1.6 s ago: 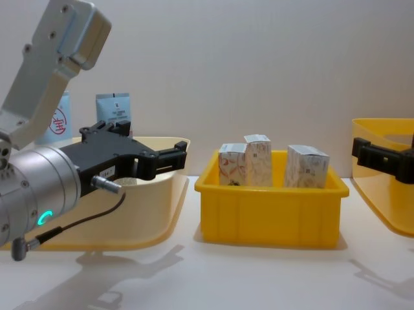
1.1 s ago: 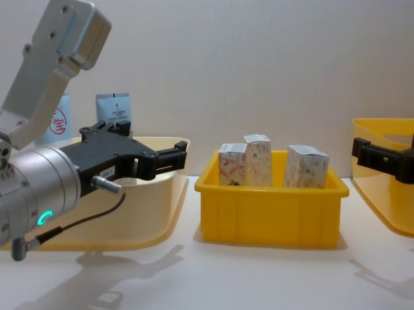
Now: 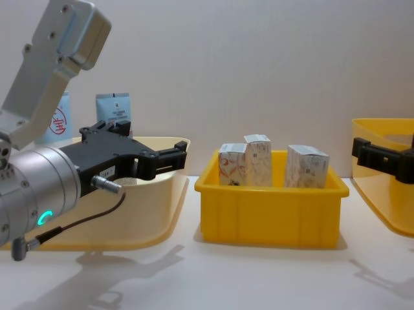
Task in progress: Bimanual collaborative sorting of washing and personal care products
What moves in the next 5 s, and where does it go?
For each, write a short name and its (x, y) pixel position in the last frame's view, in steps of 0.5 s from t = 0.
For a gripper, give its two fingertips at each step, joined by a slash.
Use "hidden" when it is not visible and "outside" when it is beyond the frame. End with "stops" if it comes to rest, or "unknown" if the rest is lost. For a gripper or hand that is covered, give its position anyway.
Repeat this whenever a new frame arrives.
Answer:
left gripper: (125, 127)/(182, 148) (125, 127)/(182, 148) (125, 127)/(182, 148) (125, 127)/(182, 148) (125, 126)/(182, 148) (117, 127)/(174, 147) (98, 129)/(156, 146) (83, 131)/(139, 141) (69, 133)/(122, 137) (77, 138)/(127, 138) (93, 143)/(140, 142)

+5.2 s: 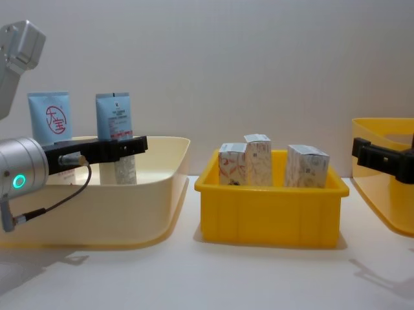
blue and white cleanser tube: (116, 150) (117, 150) (120, 147) (125, 121) (138, 75) (163, 60) (191, 75) (220, 91) (228, 95) stops
left gripper: (98, 145)/(144, 143) (106, 145)/(138, 144) (112, 142)/(135, 141) (118, 113)/(141, 110) (132, 63)/(153, 57) (159, 48)/(179, 40) (191, 61)/(209, 55) (223, 74)/(240, 69) (231, 77)/(248, 74) stops
right gripper: (357, 147)/(413, 140) (357, 147)/(413, 140) (357, 147)/(413, 140) (357, 147)/(413, 140) (357, 147)/(413, 140) (355, 144)/(412, 138) (352, 138)/(408, 133) (348, 132)/(403, 128) (324, 119)/(373, 117) (282, 116)/(324, 113) (236, 126)/(274, 119)

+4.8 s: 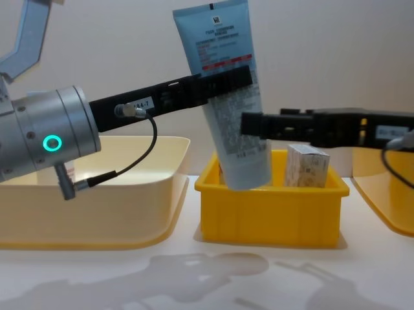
blue and white cleanser tube: (230, 96) (229, 96) (229, 96) (228, 96) (228, 96) (226, 96) (280, 78) (334, 59) (385, 38) (413, 23) hidden
left gripper: (234, 78)/(250, 75) (234, 78)/(250, 75) (234, 78)/(250, 75) (234, 78)/(250, 75) (234, 78)/(251, 74) (224, 81)/(261, 72) (222, 82)/(262, 72) (219, 83)/(263, 72) stops
right gripper: (244, 124)/(283, 118) (225, 129)/(261, 122) (206, 134)/(239, 126) (195, 137)/(222, 129) (197, 136)/(214, 130) (198, 135)/(213, 130) (250, 117)/(268, 113) (303, 98)/(322, 96) (362, 71)/(378, 70) (402, 47)/(413, 47) outside

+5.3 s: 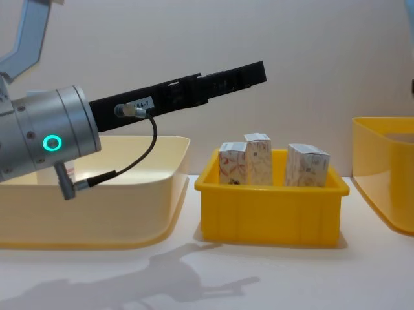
left gripper: (218, 84)/(264, 72) (218, 84)/(264, 72) (218, 84)/(264, 72) (218, 84)/(264, 72) (218, 84)/(264, 72) (218, 84)/(263, 72) (215, 89)/(261, 79) (200, 109)/(248, 111) (179, 123)/(230, 134) (155, 130)/(208, 147) (136, 128)/(192, 148)
right gripper: (413, 87)/(413, 87) (408, 99)/(413, 99) (402, 111)/(413, 111) (396, 123)/(413, 123) (400, 107)/(413, 106) (403, 91)/(413, 89) (400, 86)/(413, 84) (370, 127)/(413, 123) (358, 145)/(413, 139) stops

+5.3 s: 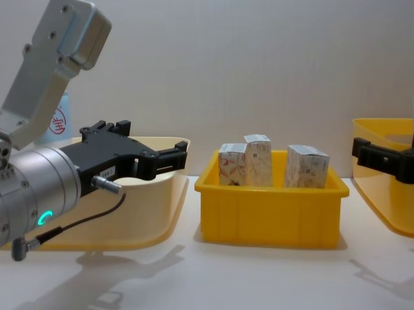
white patterned soap box: (305, 181) (305, 181) (305, 181) (305, 181) (305, 181) (305, 181) (305, 181) (305, 181) (302, 179) (304, 146) (307, 114)
right gripper: (357, 147)/(413, 140) (348, 141)/(407, 135) (328, 134)/(385, 128) (305, 132)/(359, 126) (290, 139)/(343, 133) (281, 149)/(335, 145) (280, 156)/(329, 152) (287, 159)/(324, 156) (291, 158)/(321, 155) (296, 124)/(327, 121) (301, 90)/(332, 87)

